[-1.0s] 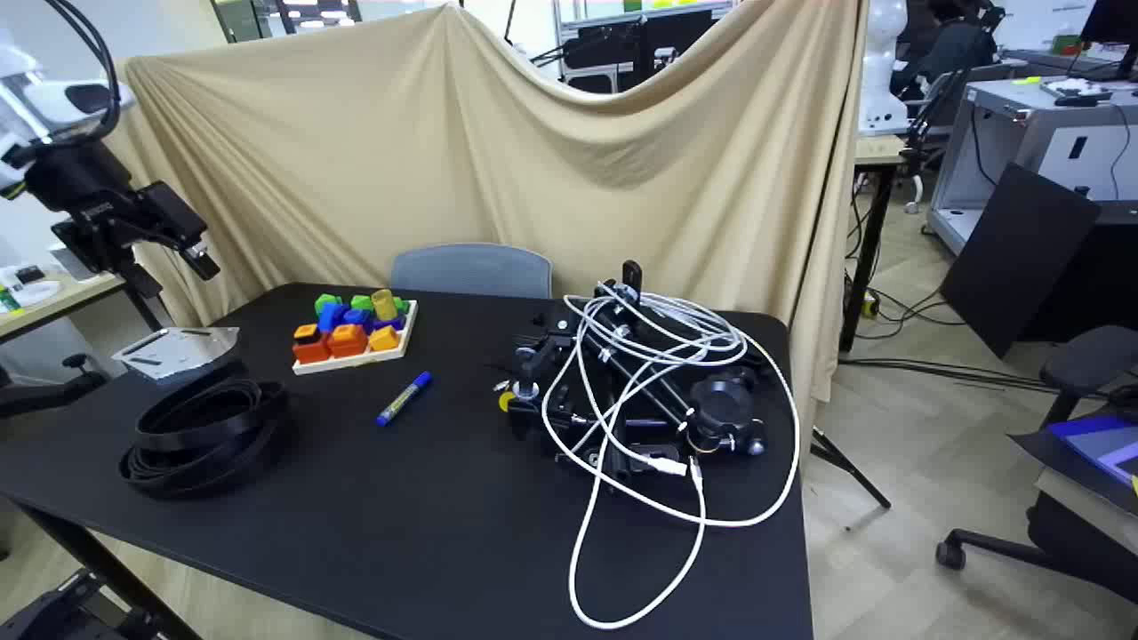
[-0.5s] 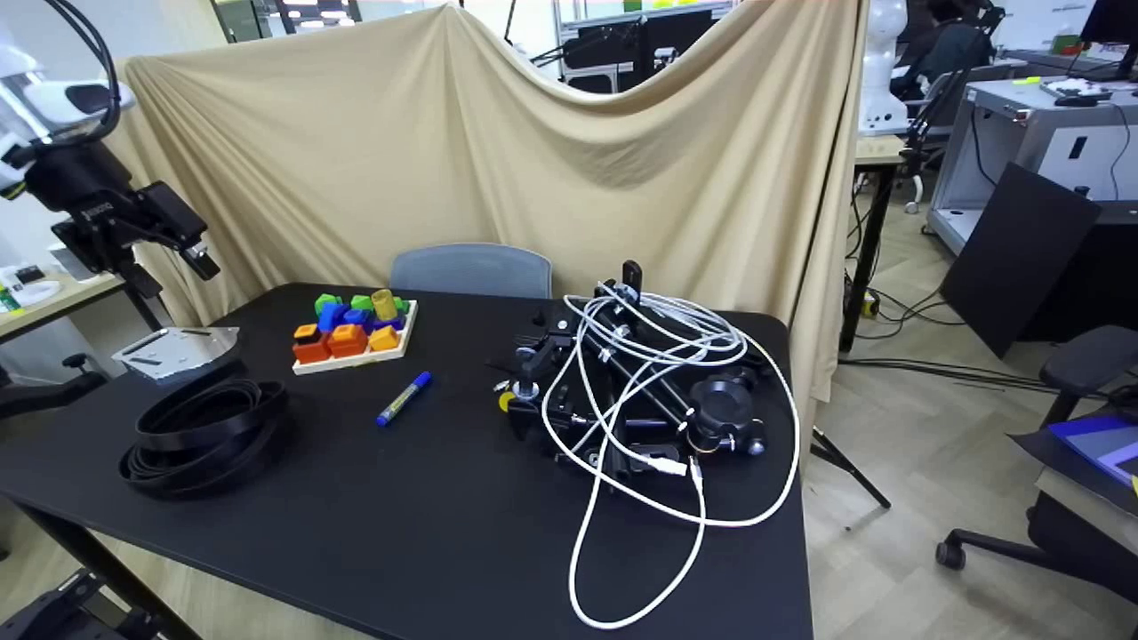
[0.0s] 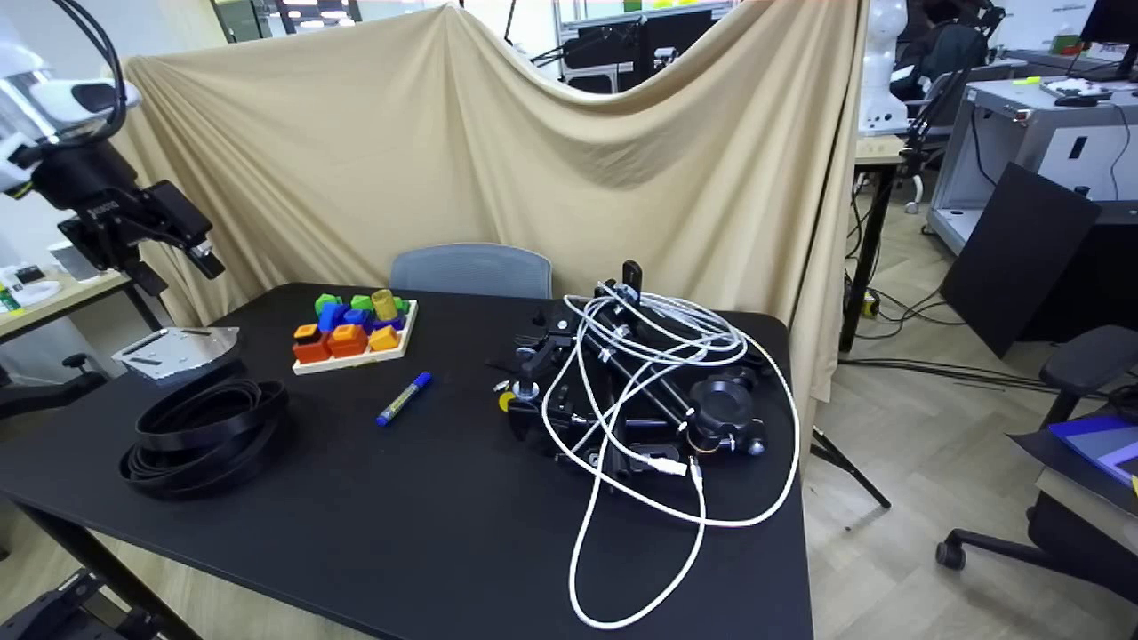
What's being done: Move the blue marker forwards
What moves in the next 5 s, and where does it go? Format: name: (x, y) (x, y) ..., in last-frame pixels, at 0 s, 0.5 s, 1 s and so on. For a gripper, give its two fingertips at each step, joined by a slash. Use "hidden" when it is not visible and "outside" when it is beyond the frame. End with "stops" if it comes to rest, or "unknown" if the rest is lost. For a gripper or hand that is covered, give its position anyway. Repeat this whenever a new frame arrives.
blue marker: (404, 398) (404, 398) (404, 398) (404, 398) (404, 398) (404, 398) (403, 398) (403, 398) (402, 398) (387, 411) (366, 429)
robot gripper: (160, 290)/(215, 274) (242, 291)/(293, 284) (325, 332)/(375, 331) (331, 341)/(382, 343) (342, 354)/(393, 358) (360, 372)/(410, 377) (375, 382)/(417, 387) (388, 384)/(416, 389) (400, 387)/(415, 391) (389, 400)/(400, 404) (369, 418)/(381, 421)

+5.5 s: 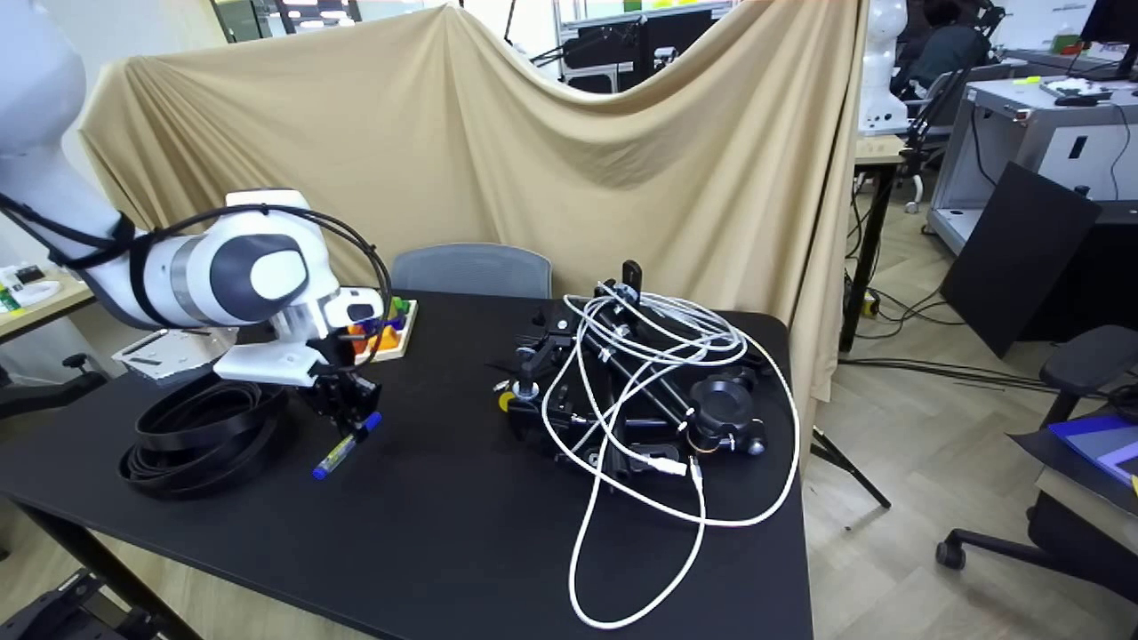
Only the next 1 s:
blue marker: (347, 446) (363, 468) (368, 468)
robot gripper: (350, 434)/(363, 437) (367, 449)/(381, 455) (345, 441)/(395, 455)

